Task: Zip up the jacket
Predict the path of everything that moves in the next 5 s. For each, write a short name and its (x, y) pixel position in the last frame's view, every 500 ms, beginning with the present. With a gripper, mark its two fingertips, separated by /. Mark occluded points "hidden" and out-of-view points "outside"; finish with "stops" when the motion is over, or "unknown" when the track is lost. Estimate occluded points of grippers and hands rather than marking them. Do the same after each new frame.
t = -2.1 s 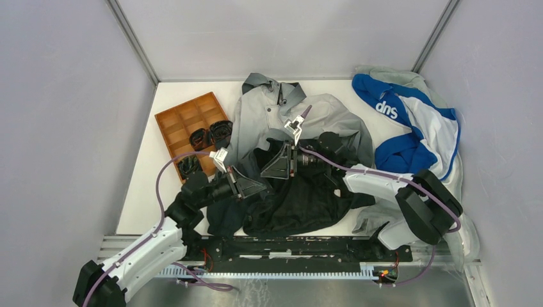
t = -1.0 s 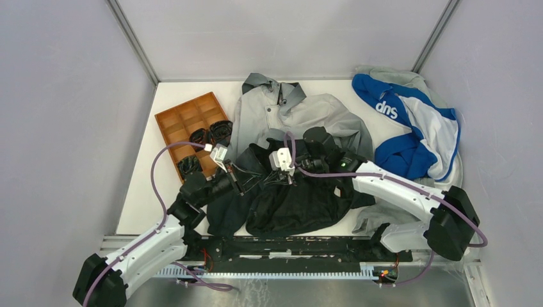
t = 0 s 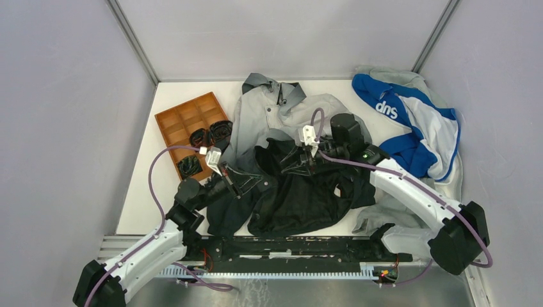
robot's right gripper: (281, 171)/(280, 164) (271, 178)/(270, 170) (263, 176)/(263, 174) (261, 172)/(261, 172) (261, 173)/(261, 173) (272, 173)/(271, 162) (301, 159)/(303, 143) (320, 154)/(325, 139) (330, 154)/(337, 142) (344, 154)/(350, 148) (352, 151)/(359, 143)

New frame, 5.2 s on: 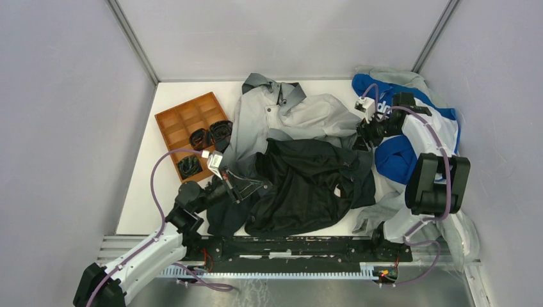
robot's left gripper: (263, 181)/(263, 181) (262, 180)/(262, 180) (262, 180)/(262, 180) (262, 179)/(262, 179) (262, 179)/(262, 179) (269, 170)/(269, 170) (269, 168)/(269, 168) (267, 164)/(267, 164) (265, 161)/(265, 161) stops
robot's right gripper: (353, 148)/(359, 141) (349, 156)/(355, 149) (346, 160)/(350, 154) (346, 157)/(346, 157) (342, 150)/(343, 149) (337, 149)/(337, 148) (323, 163)/(323, 162) (310, 160)/(310, 160) stops

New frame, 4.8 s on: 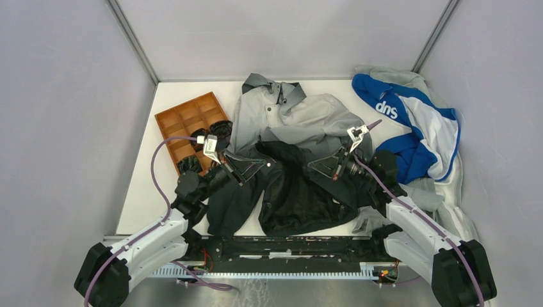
robot's left gripper: (265, 159)/(265, 159) (265, 158)/(265, 158) (266, 157)/(266, 157) (269, 155)/(269, 155) (277, 156)/(277, 156) (278, 158)/(278, 158) stops
robot's right gripper: (309, 162)/(309, 162) (308, 162)/(308, 162) (306, 162)/(306, 162) (301, 162)/(301, 161) (300, 156)/(300, 155) (298, 158)/(298, 158) stops

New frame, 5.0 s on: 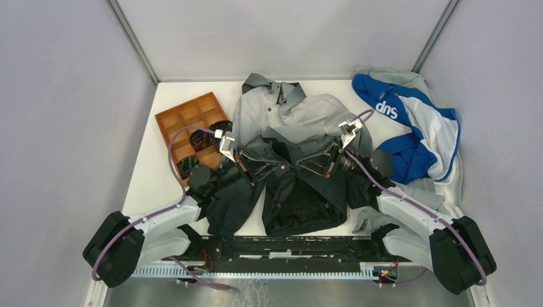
robot's left gripper: (281, 161)/(281, 161) (283, 163)/(283, 163) (284, 166)/(284, 166) (285, 168)/(285, 168) (287, 171)/(287, 171) (288, 177)/(288, 177) (289, 179)/(289, 179) stops
robot's right gripper: (296, 160)/(296, 159) (295, 158)/(295, 158) (295, 158)/(295, 158) (293, 161)/(293, 160) (292, 161)/(292, 160) (296, 169)/(296, 169) stops

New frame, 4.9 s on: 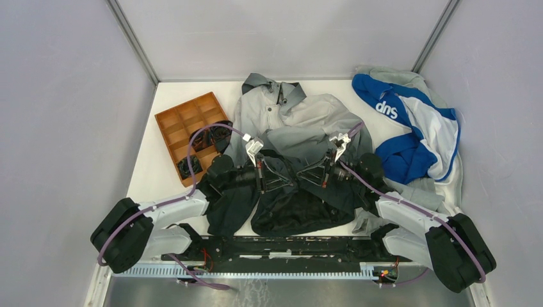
robot's right gripper: (297, 171)/(298, 170) (299, 170)/(299, 169) (299, 171)/(300, 170) (300, 172)/(303, 166) (307, 172)/(311, 158) (308, 189)/(305, 166) (303, 198)/(299, 175) (301, 197)/(298, 173) (303, 196)/(300, 173) (303, 194)/(301, 172) (303, 192)/(302, 172)

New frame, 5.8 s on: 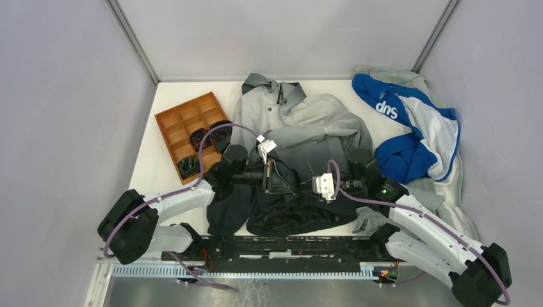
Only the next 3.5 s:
robot's right gripper: (301, 191)/(301, 184) (301, 193)/(300, 186) (301, 196)/(297, 183) (302, 203)/(297, 189) stops

